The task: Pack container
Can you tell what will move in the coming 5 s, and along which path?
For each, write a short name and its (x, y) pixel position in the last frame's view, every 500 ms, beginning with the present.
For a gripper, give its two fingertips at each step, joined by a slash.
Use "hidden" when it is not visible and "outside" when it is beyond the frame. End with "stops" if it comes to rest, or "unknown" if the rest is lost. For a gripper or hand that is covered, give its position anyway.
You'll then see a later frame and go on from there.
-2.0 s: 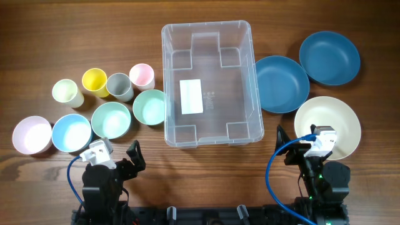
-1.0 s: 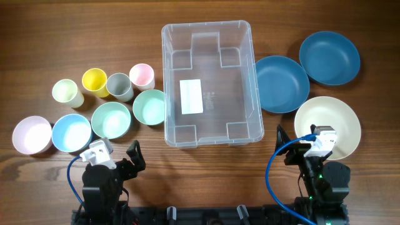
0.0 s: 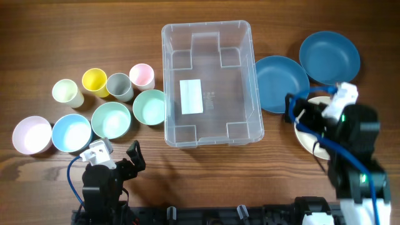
cream plate: (327, 128) (327, 128) (327, 128) (327, 128) (346, 71) (203, 54) (200, 51) (204, 75) stops
dark blue plate: (329, 58) (329, 58) (329, 58) (329, 58) (329, 58) (329, 58) (329, 58) (329, 58) (329, 58) (331, 57) (316, 52)
dark blue plate: (279, 84) (279, 84) (279, 84) (279, 84) (279, 84) (279, 84) (279, 84) (279, 84) (279, 84) (279, 86) (280, 94)
right gripper: (289, 96)/(294, 117) (331, 116)/(345, 141) (334, 139)/(344, 158) (331, 148)/(334, 159) (359, 107)/(356, 113) (236, 56)/(236, 63) (226, 45)/(226, 51) (235, 29)/(236, 43) (345, 49)/(359, 66) (341, 69)/(350, 79) (333, 65)/(335, 70)

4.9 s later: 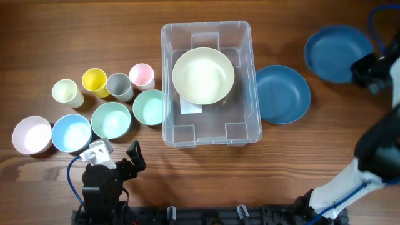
dark blue plate: (339, 54) (224, 47) (204, 64) (202, 72) stops
dark blue plate: (280, 94) (280, 94) (280, 94) (280, 94) (280, 95) (281, 95) (282, 96) (282, 96) (284, 52) (220, 63) (203, 71)
right gripper: (354, 67)/(356, 72) (250, 53)/(249, 59) (252, 36)/(250, 49) (276, 63)/(283, 75) (289, 87)/(302, 97) (291, 89)/(302, 99) (288, 113)/(299, 123) (287, 116)/(292, 123) (300, 81)/(300, 87) (239, 66)/(239, 72) (286, 57)/(284, 66)

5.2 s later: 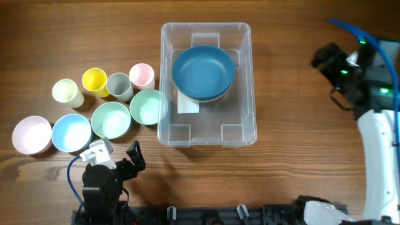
pink bowl: (33, 135) (33, 135) (33, 135) (33, 135) (33, 135) (33, 135) (60, 126) (139, 93) (195, 84) (215, 109) (224, 119)
light blue bowl: (72, 133) (72, 133) (72, 133) hidden (72, 133) (72, 133) (75, 137) (81, 148) (85, 155) stops
left gripper: (106, 141)/(136, 141) (102, 143)/(131, 142) (118, 130)/(141, 124) (112, 79)/(123, 78) (62, 99)/(76, 112) (42, 124)/(44, 137) (59, 128)/(58, 135) (126, 99)/(126, 105) (177, 88)/(177, 93) (206, 102)/(204, 107) (172, 102)/(167, 114)
right gripper: (319, 53)/(314, 63) (333, 68)/(340, 76) stops

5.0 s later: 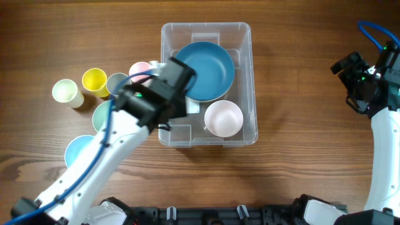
light blue bowl: (85, 155) (85, 155) (104, 139) (138, 110) (183, 100) (226, 118) (219, 117) stops
mint green bowl: (112, 118) (112, 118) (112, 117) (112, 116) (112, 114) (112, 113) hidden (112, 114) (114, 107) (146, 97) (219, 117)
left gripper: (182, 102)/(178, 114) (99, 122)/(91, 136) (102, 131)/(97, 143) (127, 112)/(126, 119) (168, 103)/(169, 108) (202, 103)/(200, 111) (140, 96)/(136, 109) (104, 115)/(97, 124) (108, 114)/(105, 120) (134, 104)/(135, 108) (200, 105)/(198, 111)

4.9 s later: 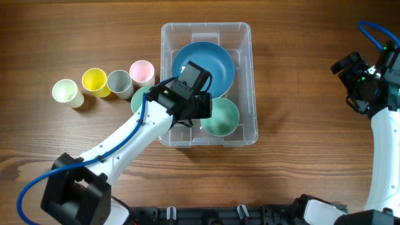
mint green bowl: (149, 103) (149, 103) (150, 103) (142, 110) (155, 94) (217, 113) (220, 116) stops
cream cup: (68, 93) hidden (68, 93) (68, 93) (68, 93) (68, 93) (67, 93) (62, 93) (57, 94) (129, 87) (177, 106)
left gripper: (209, 108)/(207, 113) (136, 87)/(139, 96) (143, 105)/(137, 112) (134, 112)/(131, 116) (143, 103)/(144, 108) (193, 106)/(191, 112) (135, 86)/(137, 97) (100, 89)/(100, 99) (65, 93)/(62, 101) (123, 92)/(121, 97) (178, 105)/(172, 110)

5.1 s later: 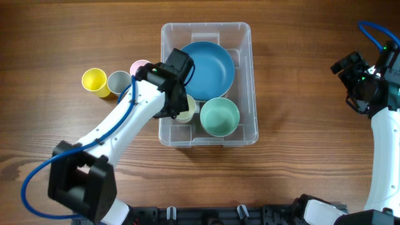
yellow cup: (96, 83) (96, 83) (96, 83) (96, 83) (89, 78) (162, 91) (182, 106) (181, 111) stops
grey cup: (121, 85) (121, 85) (121, 85) (121, 85) (121, 85) (121, 85) hidden (121, 85) (117, 89) (131, 93) (169, 91)
left gripper: (185, 106)/(179, 112) (166, 99)/(159, 106) (112, 77)/(103, 89) (99, 77)/(91, 87) (86, 78)/(82, 84) (160, 91)/(157, 97) (169, 95)/(165, 104) (136, 85)/(129, 95) (114, 83)/(107, 92) (129, 89)/(125, 96) (166, 91)/(164, 97)

